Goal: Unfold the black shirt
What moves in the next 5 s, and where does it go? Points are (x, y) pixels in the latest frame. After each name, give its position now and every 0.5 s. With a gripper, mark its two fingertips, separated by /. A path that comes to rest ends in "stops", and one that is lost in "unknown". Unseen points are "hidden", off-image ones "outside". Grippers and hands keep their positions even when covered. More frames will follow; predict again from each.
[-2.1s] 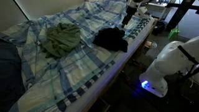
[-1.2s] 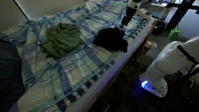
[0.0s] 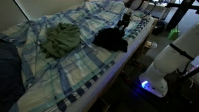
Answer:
black shirt: (110, 40) (110, 40) (110, 40) (110, 39) (110, 39) (109, 40) (107, 42) (106, 44) (105, 45) (103, 46) (102, 46)
gripper: (123, 30)/(118, 30) (121, 32)/(117, 32) (119, 33)/(117, 33) (117, 31)/(116, 31) (114, 28)/(114, 28) (108, 29)/(107, 29) (100, 37)/(99, 37) (95, 47)/(94, 48) (90, 52)/(90, 53) (85, 54)/(84, 55) (85, 54)/(84, 55)

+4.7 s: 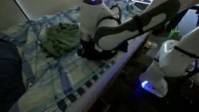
black shirt: (102, 46) (102, 47) (100, 49) (98, 51) (98, 52) stops
gripper: (85, 54)/(84, 55) (85, 55)/(84, 55) (79, 63)/(78, 64) (77, 69)/(77, 70) (76, 69)/(77, 72) (74, 63)/(75, 72) (78, 47)/(77, 57) (94, 39)/(91, 48) (107, 40)/(102, 47) (111, 45)/(106, 49) (105, 51)/(101, 54)

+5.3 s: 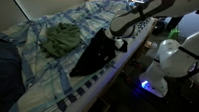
black shirt: (97, 53) (96, 54) (95, 55) (94, 55) (93, 55) (93, 55) (92, 55) (91, 55) (89, 56) (87, 56) (86, 56)
gripper: (102, 54)/(99, 57) (96, 54)/(95, 55) (91, 53)/(90, 54) (85, 56)/(84, 56) (82, 56)/(82, 58) (81, 56)/(81, 57) (75, 55)/(75, 56) (66, 58)/(66, 59) (62, 65)/(63, 66) (61, 67)/(61, 67) (50, 65)/(50, 66)

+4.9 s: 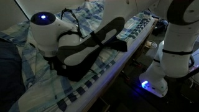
gripper: (53, 65)/(53, 66) (49, 64)/(49, 65) (62, 54)/(61, 59) (85, 43)/(82, 52) (104, 37)/(101, 45) (110, 34)/(109, 42) (110, 37)/(110, 45) (107, 38)/(107, 46) (106, 38)/(105, 42) (104, 38)/(103, 38) (100, 31)/(100, 32)

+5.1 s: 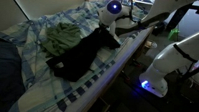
black shirt: (83, 55) (83, 54) (83, 52) stops
gripper: (100, 29)/(99, 30) (100, 22)/(100, 23) (97, 19)/(97, 19) (94, 19)/(94, 19) (92, 17)/(92, 18) (91, 18)/(91, 18) (91, 19)/(91, 20) (90, 24)/(90, 24) (88, 24)/(88, 25) (88, 23)/(88, 24) (90, 18)/(89, 22)

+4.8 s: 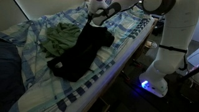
gripper: (89, 21)/(88, 24) (94, 12)/(91, 18) (100, 14)/(95, 20) (104, 22)/(98, 28) (102, 26)/(96, 32) (104, 27)/(98, 32) (109, 27)/(102, 33) (113, 31)/(105, 36) (111, 35)/(103, 38) (109, 38)/(102, 40) (107, 37)/(105, 38)

